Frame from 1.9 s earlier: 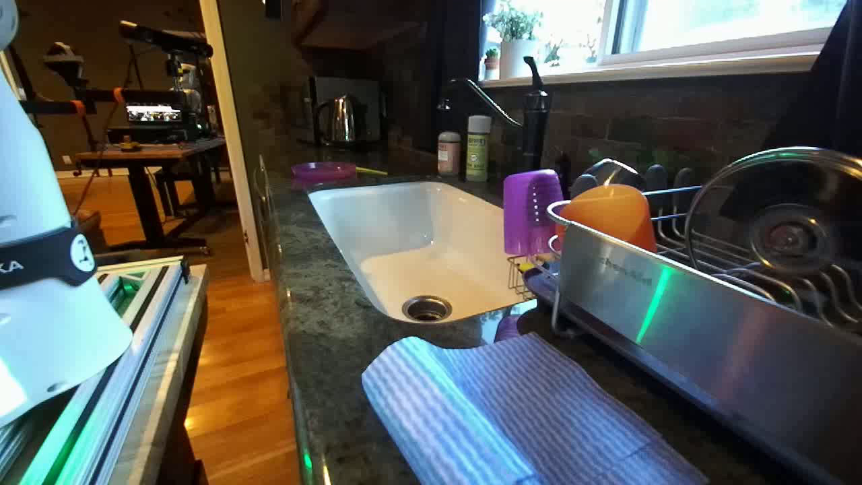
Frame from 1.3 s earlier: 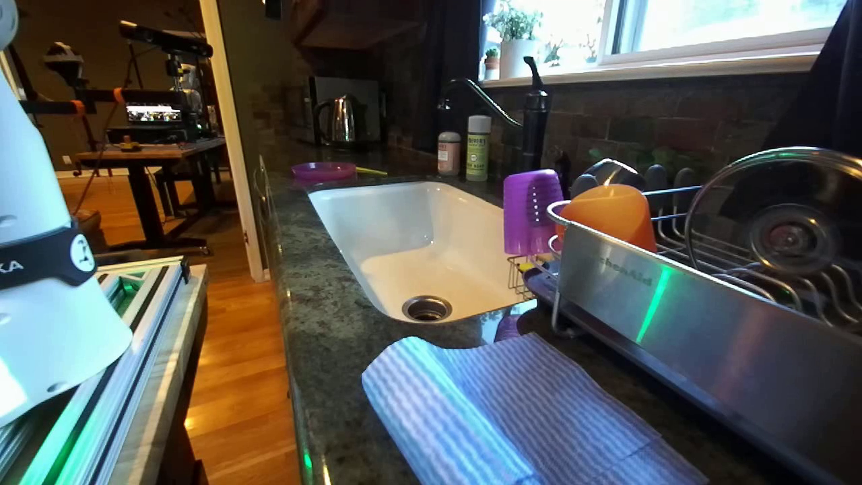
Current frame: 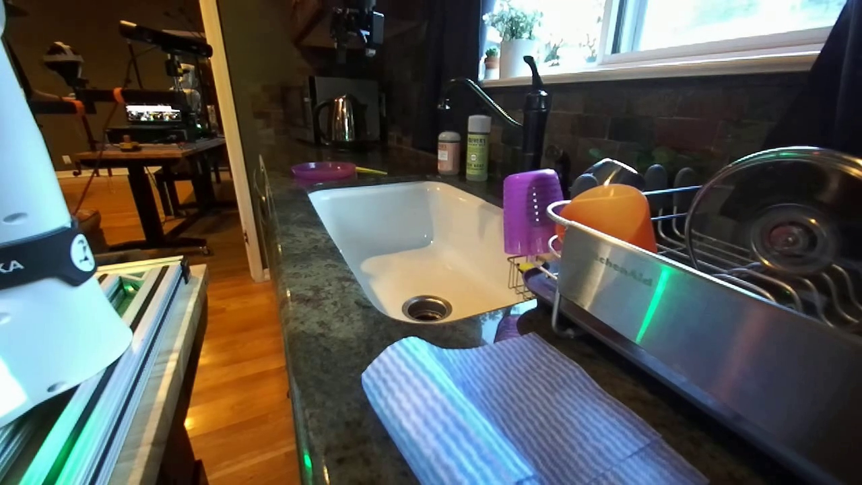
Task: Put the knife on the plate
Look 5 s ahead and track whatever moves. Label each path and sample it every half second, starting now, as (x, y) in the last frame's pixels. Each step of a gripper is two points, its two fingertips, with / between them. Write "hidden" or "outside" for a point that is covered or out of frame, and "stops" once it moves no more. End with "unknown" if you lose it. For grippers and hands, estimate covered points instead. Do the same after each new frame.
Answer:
gripper: (369, 68)/(345, 63) (390, 65)/(361, 62) (399, 88)/(366, 84) (398, 93)/(367, 93) (406, 99)/(375, 100) (406, 124)/(380, 127) (383, 132)/(362, 137) (387, 136)/(368, 142) (385, 150)/(369, 159) (371, 148)/(359, 159) (363, 147)/(353, 159)

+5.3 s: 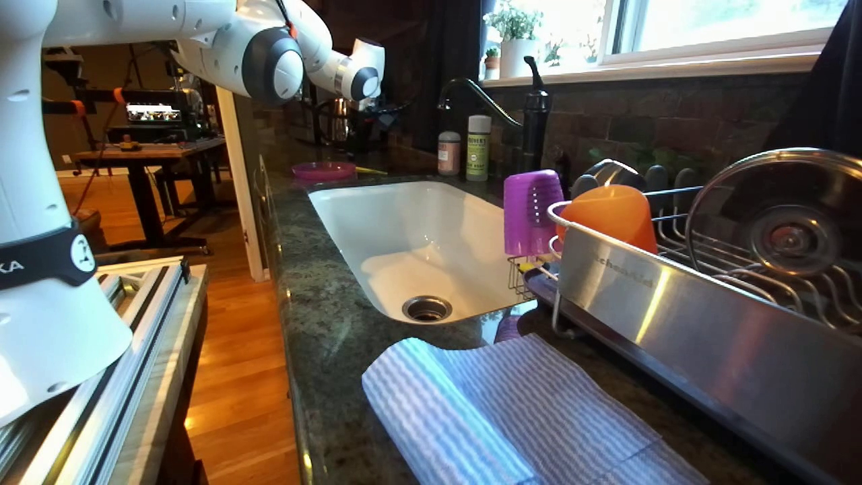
gripper: (364, 147)/(354, 159) (364, 150)/(354, 162) (359, 151)/(347, 161) (360, 152)/(346, 161) (368, 152)/(354, 161) (363, 162)/(355, 167) (359, 165)/(357, 166) (358, 153)/(358, 154) (351, 152)/(348, 153) (358, 155)/(349, 158) (369, 151)/(358, 158)

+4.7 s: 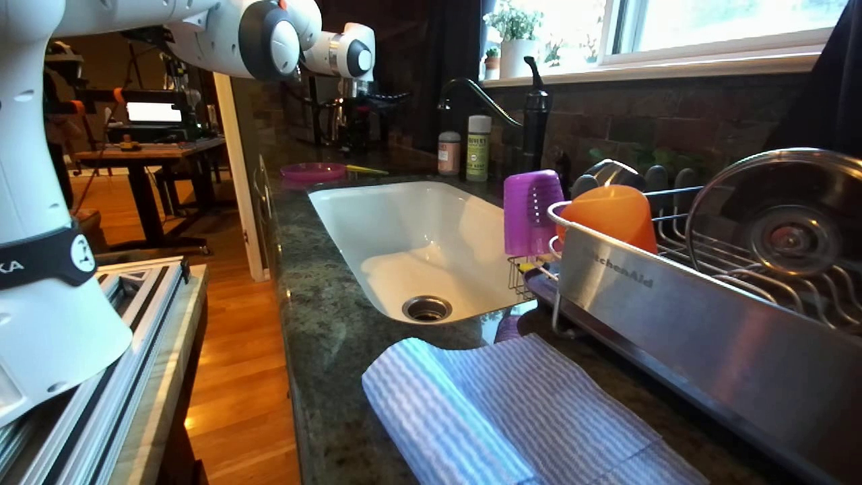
yellow-green plastic knife: (366, 170) (366, 170) (366, 170) (366, 170) (366, 170) (366, 170) (366, 170) (367, 170) (367, 170) (365, 162) (353, 149)
gripper: (362, 153)/(351, 157) (369, 152)/(358, 159) (376, 150)/(364, 158) (378, 151)/(366, 161) (372, 154)/(363, 162) (370, 162)/(365, 168) (365, 165)/(361, 169) (365, 166)/(360, 170) (364, 168)/(360, 169) (366, 161)/(362, 162) (354, 147)/(351, 149)

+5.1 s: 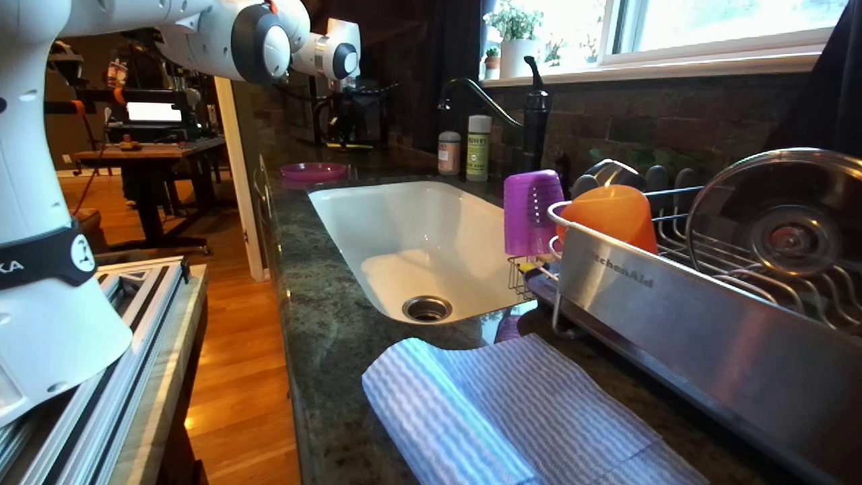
yellow-green plastic knife: (349, 145) (339, 134) (332, 123) (322, 119) (313, 116) (298, 108) (279, 105) (275, 106) (271, 119) (275, 123) (280, 125)
gripper: (349, 143)/(345, 145) (338, 130)/(334, 132) (338, 115)/(334, 117) (320, 116)/(315, 118) (317, 113)/(313, 115) (303, 103)/(297, 103) (281, 103)/(275, 102) (281, 105)/(274, 103) (279, 124)/(272, 122) (285, 124)/(279, 121) (290, 129)/(284, 127)

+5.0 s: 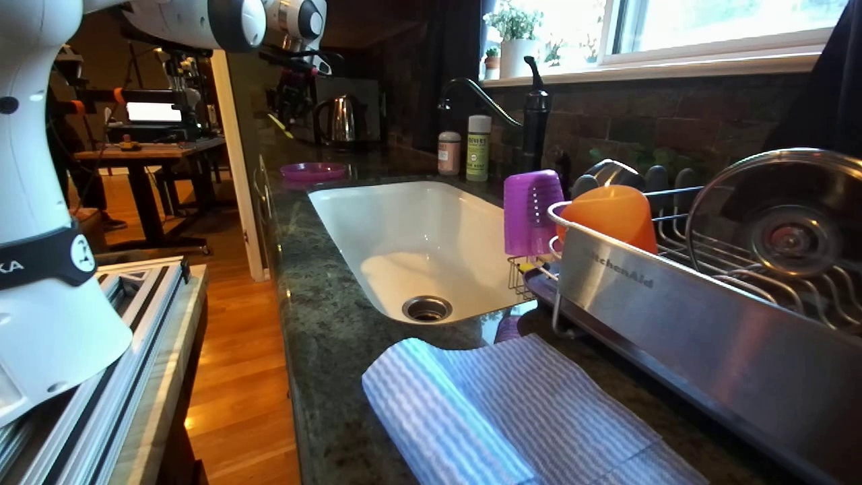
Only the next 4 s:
yellow-green plastic knife: (280, 125) (289, 129) (297, 133) (306, 138) (314, 151) (312, 170) stops
gripper: (290, 129)/(284, 127) (296, 129)/(290, 128) (306, 133)/(299, 133) (318, 142)/(312, 143) (327, 147)/(321, 148) (335, 143)/(315, 146) (328, 109)/(305, 114) (322, 89)/(303, 95) (320, 58)/(310, 64)

